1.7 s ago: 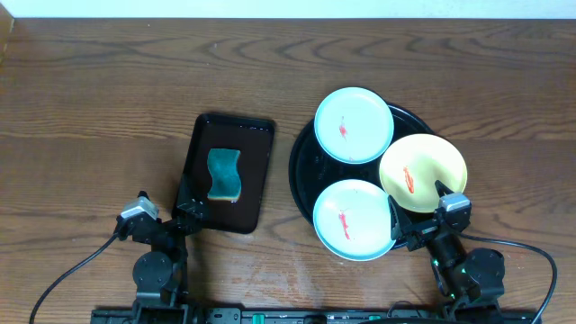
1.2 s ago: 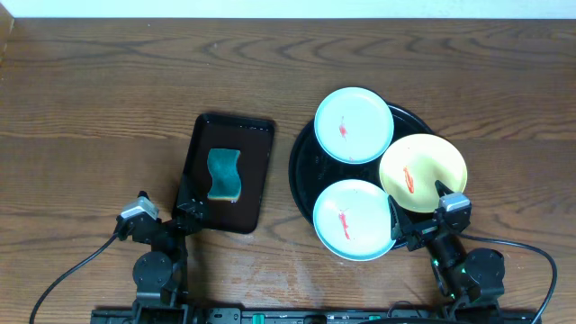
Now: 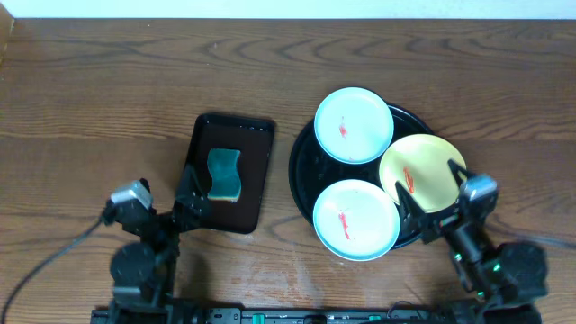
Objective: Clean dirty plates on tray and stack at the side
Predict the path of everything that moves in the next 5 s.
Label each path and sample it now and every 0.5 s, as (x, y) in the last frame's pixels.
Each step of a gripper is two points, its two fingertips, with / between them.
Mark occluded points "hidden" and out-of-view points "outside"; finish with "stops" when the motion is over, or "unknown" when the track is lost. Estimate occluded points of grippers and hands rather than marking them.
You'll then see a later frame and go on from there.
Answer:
green and yellow sponge: (224, 175) (224, 175) (224, 175) (224, 175) (224, 175) (224, 175) (224, 175) (224, 175) (225, 176) (224, 181) (222, 186)
light blue plate: (356, 220) (356, 220) (356, 220) (355, 218) (353, 202) (350, 196) (351, 199) (353, 187) stops
light blue plate: (354, 125) (354, 125) (354, 125) (354, 125) (354, 125) (354, 124) (355, 121) (359, 113) stops
yellow plate: (423, 173) (423, 173) (423, 173) (423, 173) (423, 171) (424, 170) (425, 167) (428, 160) stops
robot's left gripper: (145, 180)/(188, 167) (169, 164)/(214, 148) (180, 167)/(223, 152) (181, 163)/(224, 148) (180, 166)/(224, 151) (175, 172)/(218, 157) (181, 177)/(220, 164) (185, 175)/(223, 163) (216, 179)/(236, 176) (213, 187)/(236, 183) (217, 182)/(233, 180)
robot's right gripper: (399, 181)/(447, 162) (375, 147)/(415, 136) (388, 190)/(415, 192) (389, 219)/(398, 221) (391, 192)/(391, 192) (385, 190)/(385, 190) (389, 200)/(389, 200) (392, 180)/(392, 180) stops

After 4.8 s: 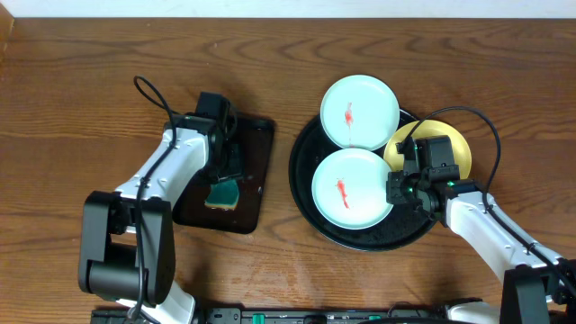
green and yellow sponge: (223, 184) (220, 191) (275, 161) (345, 179) (342, 191) (336, 181) (362, 181) (348, 183) (344, 189) (364, 201) (337, 184)
light blue plate: (359, 113) (359, 113) (359, 113) (359, 113) (361, 113) (371, 112) (384, 112) stops
yellow plate: (428, 159) (428, 158) (428, 158) (428, 159) (429, 159) (433, 166) (443, 169) stops
round black tray: (367, 176) (367, 176) (367, 176) (367, 176) (367, 176) (370, 176) (379, 175) stops
robot's left gripper: (213, 178)/(237, 175) (219, 186)/(221, 186) (276, 152)/(278, 152) (349, 175)/(351, 175) (328, 185)/(330, 185) (339, 175)/(341, 175) (373, 179)/(378, 180) (338, 183)/(340, 183) (336, 179)/(338, 180) (372, 198)/(374, 198) (326, 176)/(329, 176)

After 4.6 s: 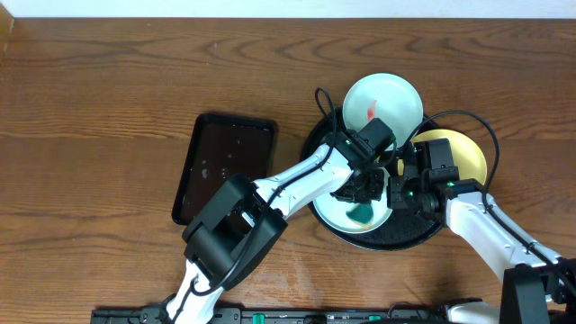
green and yellow sponge: (362, 201) (330, 180) (343, 187) (357, 194) (347, 198) (319, 184) (260, 153) (233, 157) (229, 164) stops
light blue plate: (353, 193) (352, 188) (354, 190) (356, 192) (355, 193) (353, 190) (355, 188) (362, 186) (370, 189) (375, 191) (371, 188)
robot's left gripper: (365, 197)/(368, 197) (317, 172)/(319, 173) (348, 177)/(350, 178) (371, 195)/(373, 195) (348, 196)/(350, 197) (317, 172)/(319, 172) (248, 136)/(251, 136) (215, 157)/(228, 155) (214, 159)/(234, 155) (207, 157)/(234, 150) (205, 160)/(233, 155)
robot's right gripper: (393, 189)/(393, 189) (392, 189)/(392, 189) (393, 189)/(393, 189) (397, 188)/(397, 188) (395, 189)/(395, 189) (393, 190)/(393, 190) (397, 187)/(397, 187) (400, 177)/(400, 177) (394, 174)/(394, 174) (412, 172)/(430, 175) (408, 185)/(409, 185)

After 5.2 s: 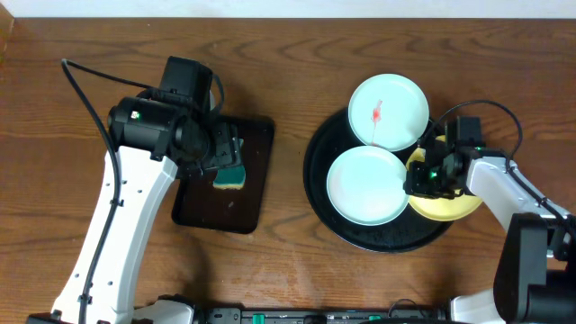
light blue plate: (368, 185) (360, 175) (355, 164) (357, 158) (356, 158) (354, 160) (354, 160) (354, 160) (354, 160) (350, 158) (360, 156)
robot's right gripper: (406, 186)/(406, 186) (401, 168)/(401, 168) (387, 159)/(387, 159) (383, 153)/(383, 153) (380, 154)/(380, 154) (379, 155)/(379, 155) (379, 155)/(379, 155) (379, 155)/(379, 155) (379, 155)/(379, 155) (380, 155)/(380, 155) (403, 135)/(403, 135)

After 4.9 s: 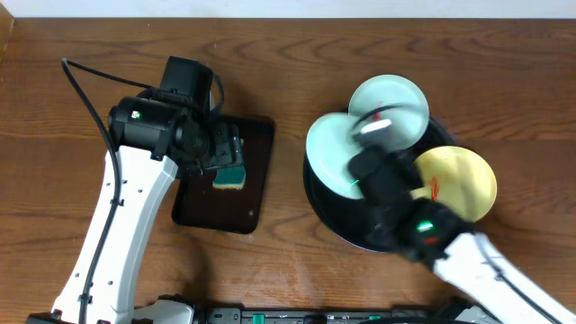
green and yellow sponge: (229, 164) (229, 164) (229, 164) (229, 164) (229, 164) (229, 164) (229, 164) (229, 164) (230, 165) (230, 166) (228, 177)
light blue plate: (347, 156) (412, 160) (476, 163) (527, 167) stops
yellow plate: (451, 185) (451, 185) (451, 185) (451, 185) (451, 185) (442, 180) (405, 181) (374, 193) (368, 195) stops
robot's left gripper: (195, 160)/(235, 154) (195, 160)/(235, 154) (195, 160)/(235, 154) (195, 160)/(235, 154) (195, 160)/(235, 154) (195, 160)/(235, 154) (195, 160)/(235, 154) (195, 159)/(234, 153) (205, 169)/(241, 162) (228, 177)/(233, 176) (214, 188)/(239, 184)
robot's right gripper: (388, 146)/(388, 146) (523, 144)/(523, 144) (574, 192)/(574, 192) (548, 166)/(557, 188) (487, 179)/(508, 193) (481, 197)/(481, 197) (431, 188)/(431, 188) (404, 193)/(416, 195) (407, 167)/(421, 167) stops

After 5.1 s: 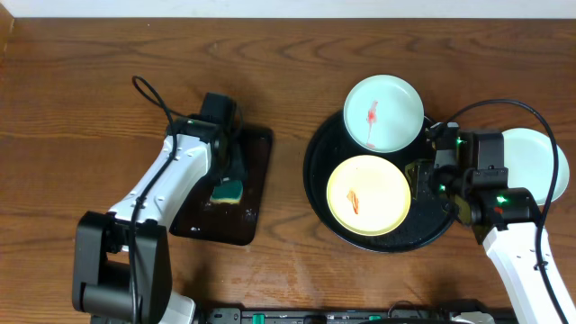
green and yellow sponge: (228, 179) (227, 176) (226, 179) (226, 181) (239, 176) (306, 167) (355, 185) (342, 181) (350, 181) (355, 184) (340, 184)
robot's left gripper: (211, 177)/(237, 172) (222, 164)/(224, 163) (209, 173)/(237, 169) (224, 178)/(227, 178) (229, 160)/(231, 160) (312, 159)/(315, 159) (366, 185)/(368, 185) (335, 183)/(337, 183) (355, 177)/(358, 177) (364, 183)/(366, 183) (331, 183)/(334, 183)
robot's right gripper: (408, 169)/(420, 168) (408, 169)/(420, 169) (408, 170)/(420, 169) (408, 172)/(420, 173) (419, 176)/(428, 178) (402, 190)/(406, 191) (401, 191)/(401, 191) stops

